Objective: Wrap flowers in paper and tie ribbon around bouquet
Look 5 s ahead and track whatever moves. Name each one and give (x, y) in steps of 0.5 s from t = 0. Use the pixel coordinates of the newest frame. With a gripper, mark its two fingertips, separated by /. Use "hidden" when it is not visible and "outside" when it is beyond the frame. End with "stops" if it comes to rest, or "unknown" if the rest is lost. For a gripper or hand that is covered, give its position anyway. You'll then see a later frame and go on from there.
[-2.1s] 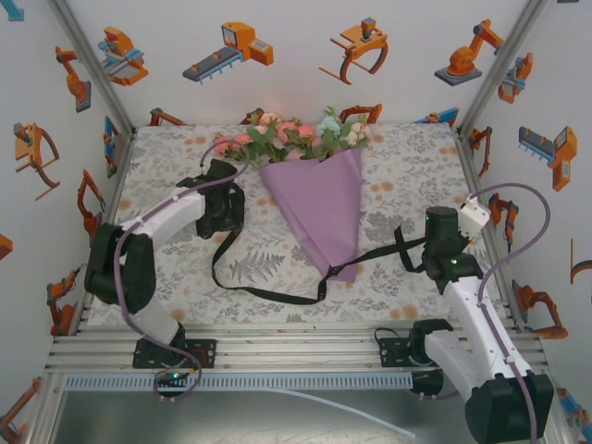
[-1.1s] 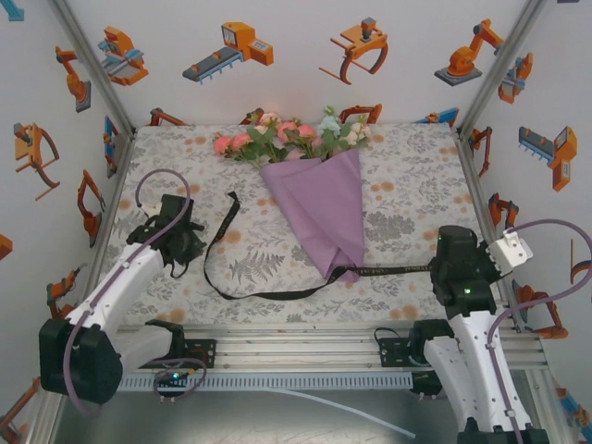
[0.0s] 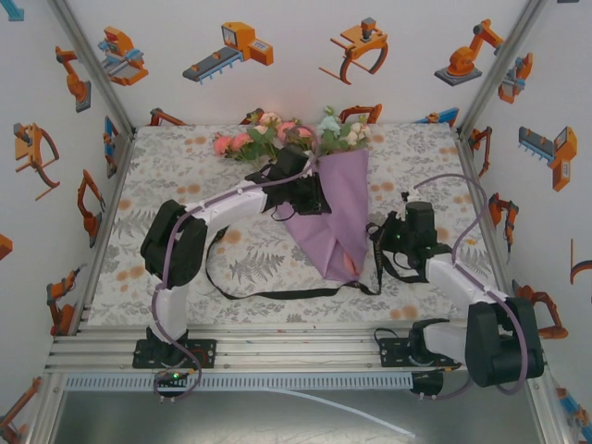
flower bouquet in purple paper: (315, 182) (313, 182) (310, 182) (307, 182) stops
black ribbon: (312, 275) (312, 272) (310, 269) (308, 265) stops
robot's left gripper: (320, 198)/(329, 196) (312, 192)/(312, 192) (296, 194)/(296, 194) (281, 204)/(288, 201) (288, 194)/(301, 189) (293, 214)/(302, 212) (294, 211)/(305, 208) (288, 192)/(302, 187) (265, 203)/(281, 196) (263, 202)/(276, 195) (275, 200)/(275, 200)
robot's right gripper: (379, 225)/(379, 225) (358, 222)/(358, 222) (350, 217)/(350, 217) (335, 199)/(335, 199) (337, 189)/(337, 189) (397, 199)/(399, 201) (394, 202)/(410, 209) (341, 208)/(361, 216) (338, 202)/(350, 208) (333, 203)/(344, 208) (335, 207)/(337, 208)

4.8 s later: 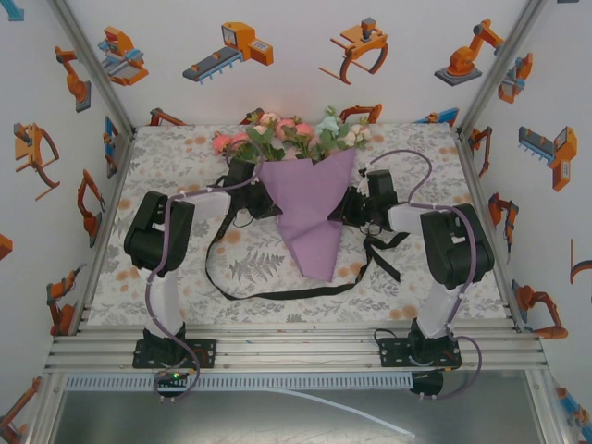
flower bouquet in purple paper: (304, 184) (303, 188) (306, 209) (307, 215) stops
black ribbon: (312, 264) (312, 264) (312, 264) (312, 264) (310, 263) (308, 263) (297, 256) (288, 249) (287, 246) stops
robot's left gripper: (275, 201)/(276, 201) (275, 202)/(275, 202) (279, 226)/(279, 226) (276, 230)/(276, 230) (277, 229)/(277, 229) (277, 229)/(277, 229) (278, 230)/(278, 230) (274, 229)/(281, 224) (212, 218)/(225, 206) (195, 244)/(210, 231) (204, 232)/(204, 232)
robot's right gripper: (334, 206)/(340, 209) (338, 208)/(339, 208) (338, 233)/(343, 236) (368, 213)/(384, 220) (364, 229)/(378, 234) (378, 229)/(378, 229) (336, 185)/(336, 185) (304, 173)/(319, 178) (298, 179)/(313, 179) (273, 200)/(277, 200) (258, 178)/(258, 178)

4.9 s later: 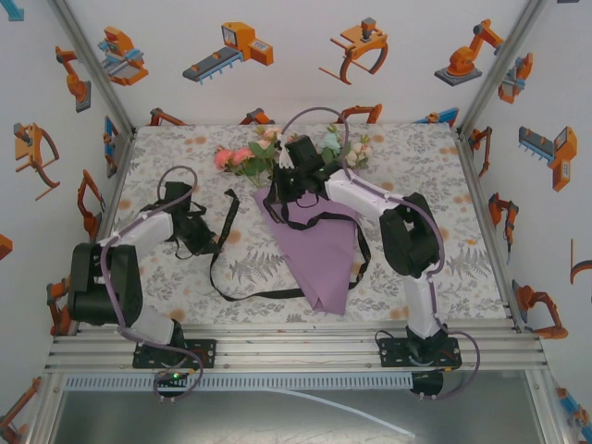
black ribbon: (287, 244) (279, 247) (279, 248) (277, 246) (282, 240) (297, 231) (308, 235) (316, 239) (316, 238) (316, 238) (310, 229)
robot's left gripper: (209, 240)/(209, 240) (190, 239)/(199, 231) (206, 229)/(224, 224) (205, 236)/(205, 236) (150, 231)/(150, 231) (282, 127)/(282, 127) (332, 173)/(350, 178) (264, 203)/(283, 206) (276, 250)/(294, 255) (285, 259)/(292, 261) (278, 236)/(278, 236)
robot's right gripper: (268, 189)/(268, 189) (215, 192)/(223, 192) (262, 156)/(273, 157) (267, 161)/(278, 161) (285, 161)/(296, 163) (342, 161)/(354, 167) (397, 190)/(413, 202) (362, 203)/(378, 207) (365, 234)/(381, 240) (366, 241)/(371, 243) (367, 228)/(367, 228)

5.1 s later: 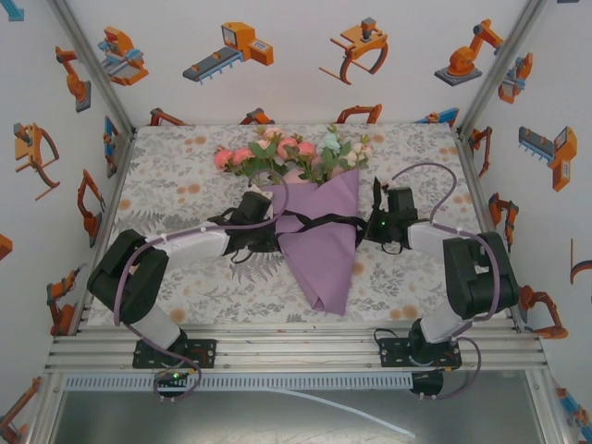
robot's left gripper: (276, 233)/(276, 233) (259, 205)/(272, 206) (261, 185)/(281, 192) (303, 184)/(319, 199) (325, 198)/(336, 211) (332, 210)/(332, 210) (330, 200)/(330, 200) (331, 198)/(331, 198) (332, 196)/(332, 196) stops
robot's right gripper: (366, 224)/(366, 224) (366, 201)/(379, 203) (360, 205)/(372, 199) (363, 212)/(363, 212) (358, 179)/(358, 179) (354, 166)/(354, 166) (324, 205)/(328, 204) (347, 197)/(353, 196) (327, 222)/(340, 219) (321, 211)/(334, 206) (323, 205)/(323, 205)

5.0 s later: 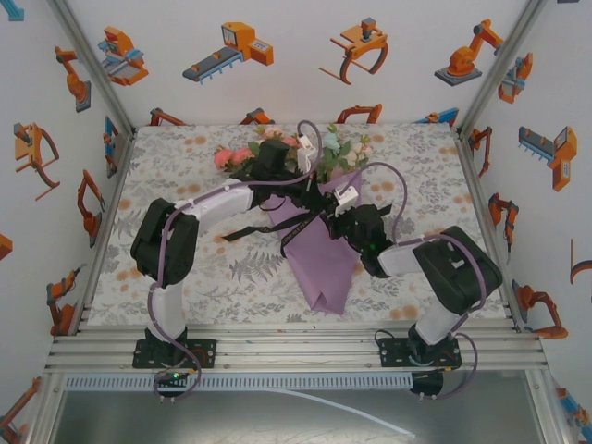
flower bouquet in purple paper: (309, 212) (309, 212) (309, 212) (309, 211) (309, 211) (309, 211) (309, 211) (309, 211) (309, 202) (308, 194) (308, 192)
black ribbon: (309, 222) (307, 222) (307, 222) (307, 222) (305, 225) (306, 227) (310, 229) (316, 230) (322, 235) (325, 239) (322, 241)
robot's left gripper: (331, 193)/(331, 193) (325, 191)/(325, 191) (328, 191)/(328, 191) (328, 192)/(328, 192) (323, 191)/(323, 191) (305, 194)/(315, 197) (236, 220)/(252, 210) (241, 223)/(241, 223) (181, 249)/(181, 249) (148, 263)/(148, 263) (145, 264)/(145, 264)
robot's right gripper: (323, 206)/(323, 206) (323, 213)/(329, 208) (319, 214)/(331, 206) (313, 204)/(330, 193) (325, 212)/(325, 212) (340, 210)/(340, 210) (340, 216)/(340, 216) (355, 207)/(355, 207) (408, 201)/(408, 201) (453, 216)/(453, 216) (462, 224)/(462, 224)

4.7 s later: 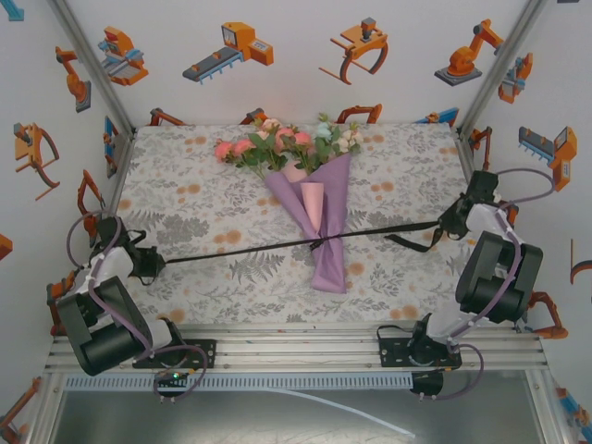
black ribbon: (326, 241) (320, 242) (314, 243) (311, 243) (311, 241) (311, 239) (302, 236) (299, 235) stops
robot's left gripper: (145, 266)/(145, 266) (151, 251)/(157, 237) (239, 200)/(260, 209) (244, 228)/(260, 247) (253, 243)/(253, 243) (271, 212)/(271, 212) (291, 205)/(291, 205) (298, 198)/(298, 198) (296, 198)/(296, 198) stops
robot's right gripper: (455, 219)/(455, 219) (440, 208)/(453, 218) (368, 229)/(380, 219) (364, 237)/(364, 237) (364, 239)/(367, 230) (362, 233)/(362, 233) (339, 225)/(339, 225) (332, 204)/(334, 202) (356, 225)/(364, 214) (346, 250)/(349, 238) (338, 256)/(339, 252)

